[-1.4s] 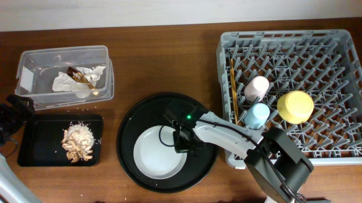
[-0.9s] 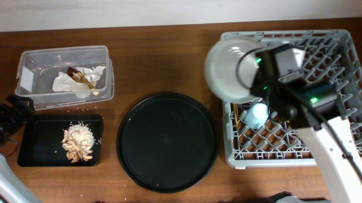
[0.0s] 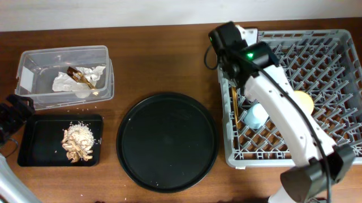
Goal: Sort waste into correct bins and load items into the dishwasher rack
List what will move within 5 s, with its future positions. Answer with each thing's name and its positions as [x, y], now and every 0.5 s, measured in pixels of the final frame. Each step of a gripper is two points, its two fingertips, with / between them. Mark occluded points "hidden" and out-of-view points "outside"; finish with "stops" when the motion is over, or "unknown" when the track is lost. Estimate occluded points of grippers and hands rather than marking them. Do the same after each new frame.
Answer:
white plate: hidden [245, 60] [238, 67] stops
robot's left gripper: [9, 123]/[31, 100] [9, 123]/[31, 100] [9, 123]/[31, 100] [9, 123]/[31, 100] [9, 123]/[31, 100] [9, 123]/[31, 100] [9, 123]/[31, 100] [9, 123]/[31, 100] [9, 123]/[30, 100] [81, 103]/[114, 100] [84, 122]/[119, 123]
robot's right gripper: [234, 64]/[265, 64] [292, 43]/[294, 44] [253, 53]/[255, 54] [270, 122]/[305, 124] [271, 133]/[307, 132] [246, 128]/[274, 119] [250, 124]/[278, 121] [251, 124]/[280, 120] stops

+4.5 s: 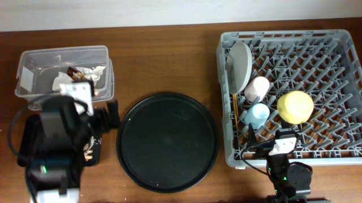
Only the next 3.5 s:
robot's left gripper: [81, 103]/[114, 100] [84, 122]/[119, 123] [90, 122]/[124, 124] [96, 129]/[128, 130] [92, 129]/[124, 130] stops

